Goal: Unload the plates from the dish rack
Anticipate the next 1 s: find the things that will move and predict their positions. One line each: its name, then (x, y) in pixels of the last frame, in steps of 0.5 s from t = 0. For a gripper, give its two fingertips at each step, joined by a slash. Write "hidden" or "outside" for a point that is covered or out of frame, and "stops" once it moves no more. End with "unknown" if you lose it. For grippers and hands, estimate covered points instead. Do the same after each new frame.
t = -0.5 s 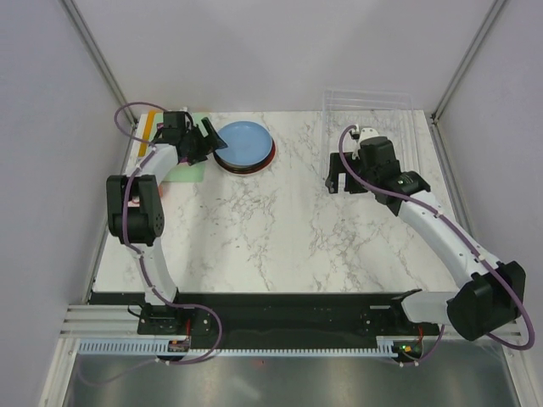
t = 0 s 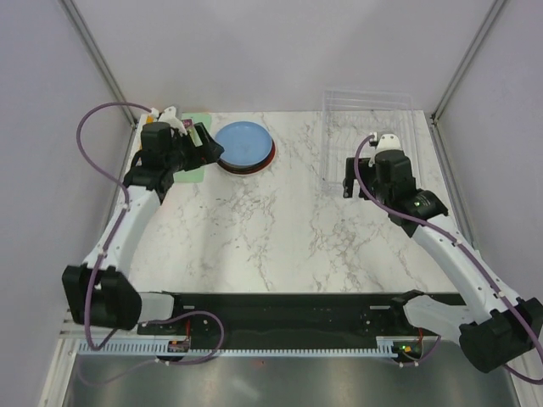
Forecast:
robot's left gripper: (197, 155)/(222, 148) (189, 180)/(217, 180) (189, 184)/(217, 184)
robot's right gripper: (345, 182)/(375, 180) (363, 184)/(395, 185) (369, 184)/(400, 188)

